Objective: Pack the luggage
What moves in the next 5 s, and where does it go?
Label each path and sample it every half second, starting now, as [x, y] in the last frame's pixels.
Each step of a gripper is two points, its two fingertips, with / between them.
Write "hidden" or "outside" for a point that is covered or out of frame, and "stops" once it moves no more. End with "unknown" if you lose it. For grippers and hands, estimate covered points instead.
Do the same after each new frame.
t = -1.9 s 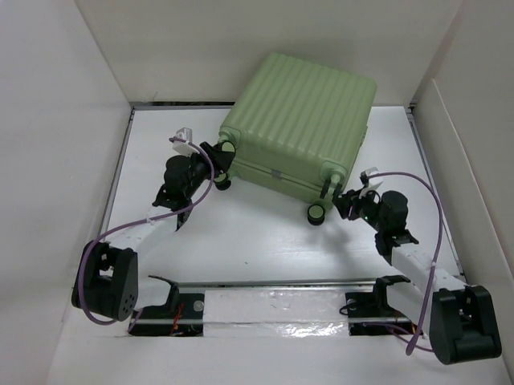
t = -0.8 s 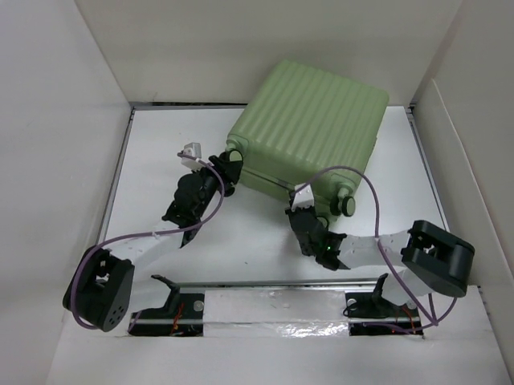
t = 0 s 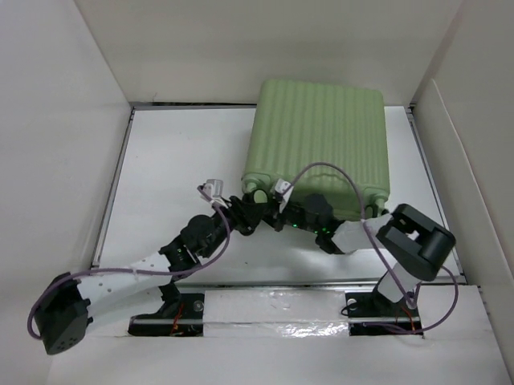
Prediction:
green hard-shell suitcase: [317, 151] [343, 146] [337, 149] stops
robot's left gripper: [256, 202]/[266, 203] [297, 199]/[310, 202] [275, 200]/[291, 205] [254, 216]/[257, 217] [263, 217]/[270, 220] [263, 213]/[269, 215] [265, 211]/[271, 213] [266, 212]/[271, 214] [271, 213]/[277, 215] [277, 204]/[282, 205] [270, 205]/[281, 207]
robot's right gripper: [253, 210]/[253, 210] [288, 209]/[288, 209] [275, 211]/[277, 210] [267, 220]/[273, 215] [281, 217]/[296, 205] [262, 207]/[285, 195] [267, 206]/[295, 197] [265, 200]/[285, 193] [271, 197]/[288, 189] stops

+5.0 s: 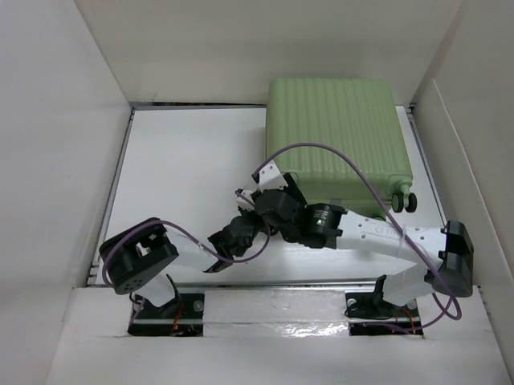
green hard-shell suitcase: [337, 149] [338, 148] [338, 147] [339, 147] [339, 147] [340, 147] [340, 145] [340, 145] [338, 147] [326, 150] [289, 155]
robot's left gripper: [270, 205]/[281, 207] [273, 204]/[280, 205] [279, 204]/[286, 207] [283, 204]/[285, 204] [273, 207]/[275, 207] [279, 202]/[286, 205] [285, 201]/[287, 202] [284, 201]/[286, 201] [259, 190]/[261, 190] [224, 167]/[226, 167] [156, 169]/[165, 159]
robot's right gripper: [269, 199]/[286, 189] [271, 199]/[287, 189] [272, 198]/[288, 188] [272, 198]/[289, 189] [272, 199]/[289, 190] [272, 199]/[289, 190] [275, 198]/[291, 189] [274, 197]/[291, 189] [276, 203]/[293, 194] [261, 206]/[277, 194] [206, 219]/[217, 203]

